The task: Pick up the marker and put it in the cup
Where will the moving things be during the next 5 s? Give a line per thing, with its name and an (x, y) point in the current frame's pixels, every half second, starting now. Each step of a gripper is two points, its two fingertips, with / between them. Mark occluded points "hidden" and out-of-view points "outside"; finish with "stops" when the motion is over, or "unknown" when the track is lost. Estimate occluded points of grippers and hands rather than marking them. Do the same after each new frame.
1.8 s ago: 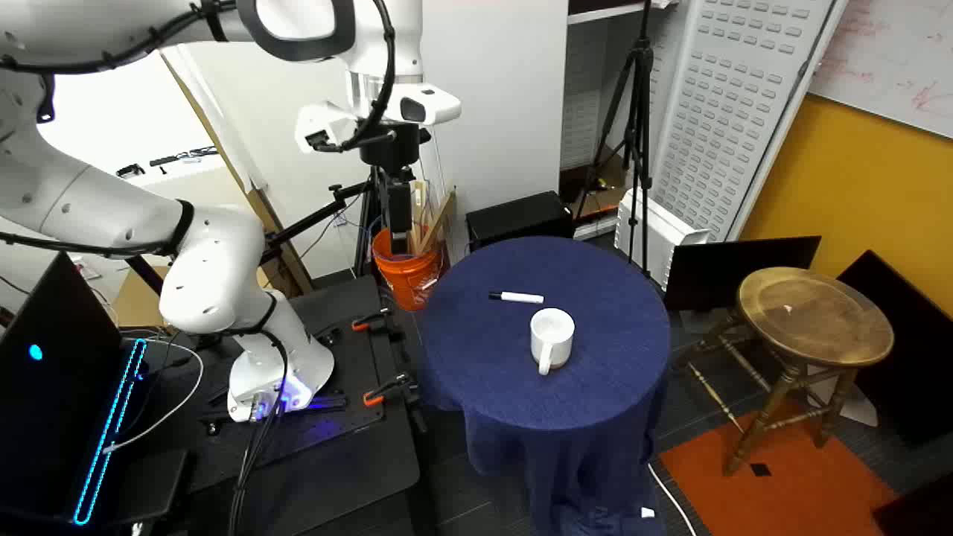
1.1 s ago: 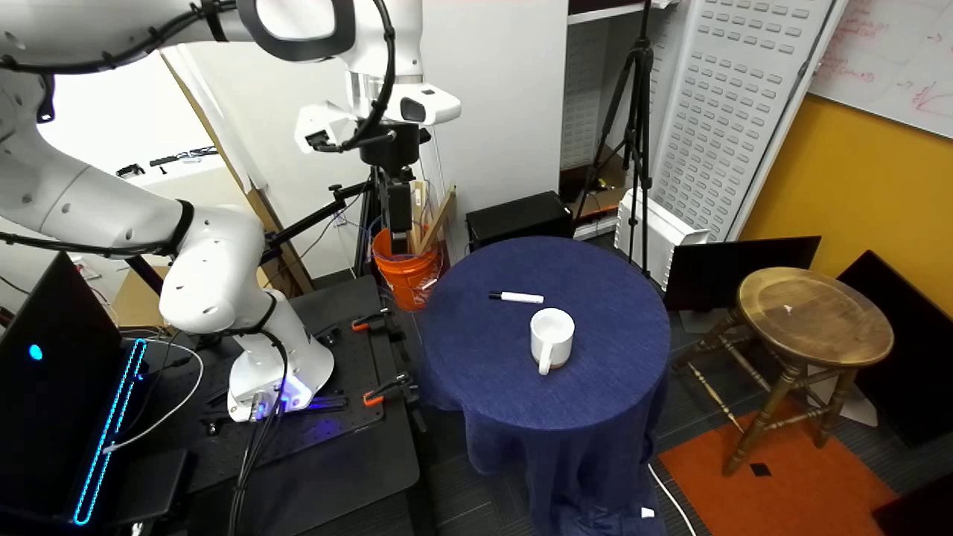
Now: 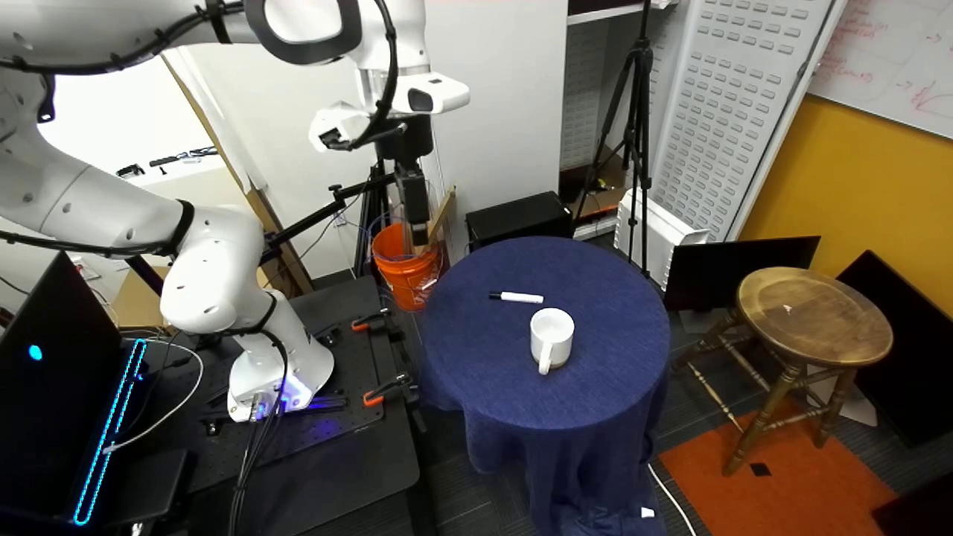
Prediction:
gripper: (423, 243)/(414, 218) (489, 221)/(482, 202) (508, 214)/(499, 194) (518, 228)/(509, 207) (516, 233)/(506, 212) (517, 241)/(507, 221) (517, 259)/(508, 236) (513, 269)/(510, 244) (512, 284)/(512, 259) (515, 292)/(517, 268) (518, 299)/(521, 275)

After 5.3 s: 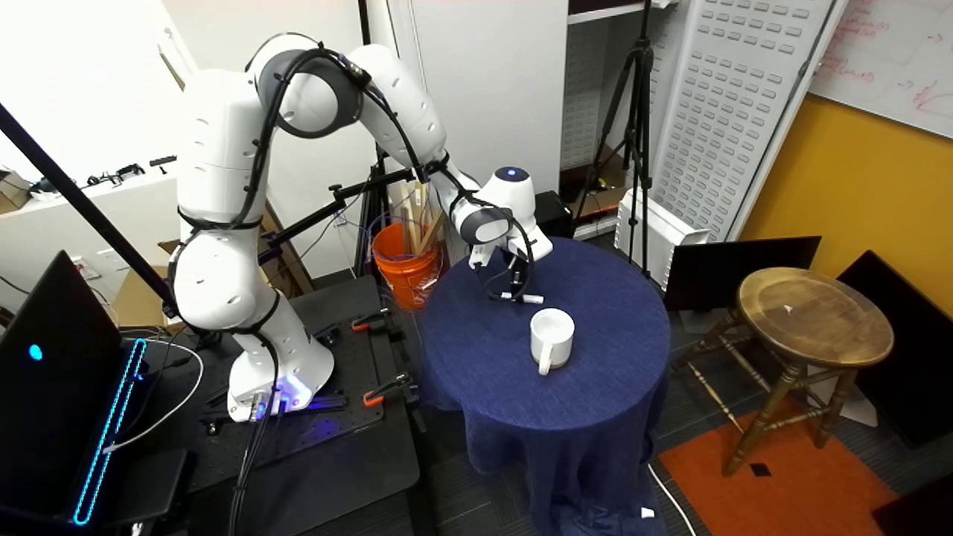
white marker with black cap: (517, 296) (517, 296) (517, 296) (517, 296) (517, 296) (522, 295) (534, 282) (544, 273) (548, 267) (552, 266) (548, 286)
gripper: (521, 302)/(524, 281) (524, 301)/(526, 286) (523, 302)/(525, 287) (521, 302)/(523, 290) (521, 300)/(522, 295) (527, 299)/(528, 294) (538, 285)/(539, 280) (553, 269)/(554, 265) (561, 261)/(562, 256) (551, 265)/(554, 261) (547, 287)/(552, 283)

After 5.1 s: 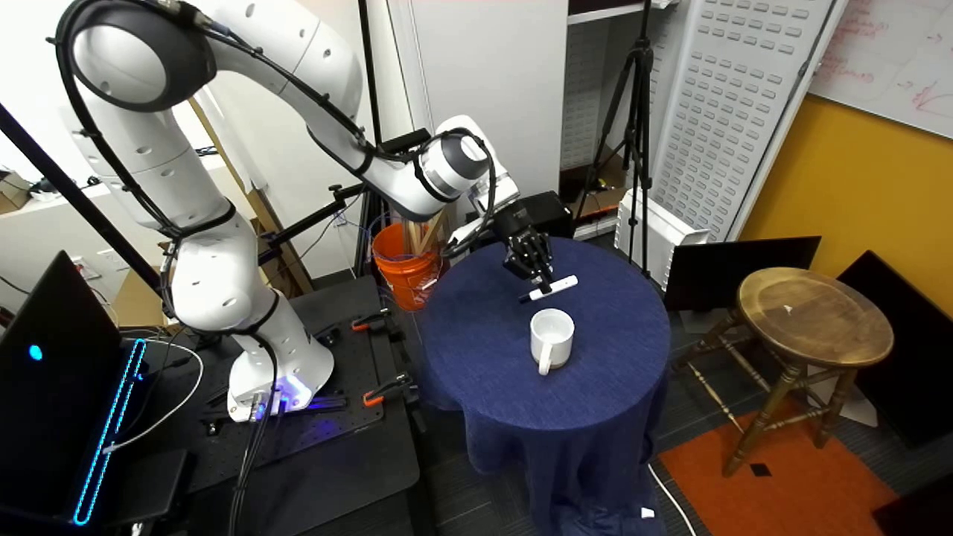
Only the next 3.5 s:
white marker with black cap: (548, 289) (558, 303) (561, 312) (561, 319) stops
gripper: (549, 290)/(553, 285) (558, 304)/(563, 299) (567, 310)/(572, 306) (573, 309)/(578, 304) (561, 312)/(573, 298) (555, 312)/(574, 292) (558, 301)/(578, 279) (563, 282)/(584, 258)

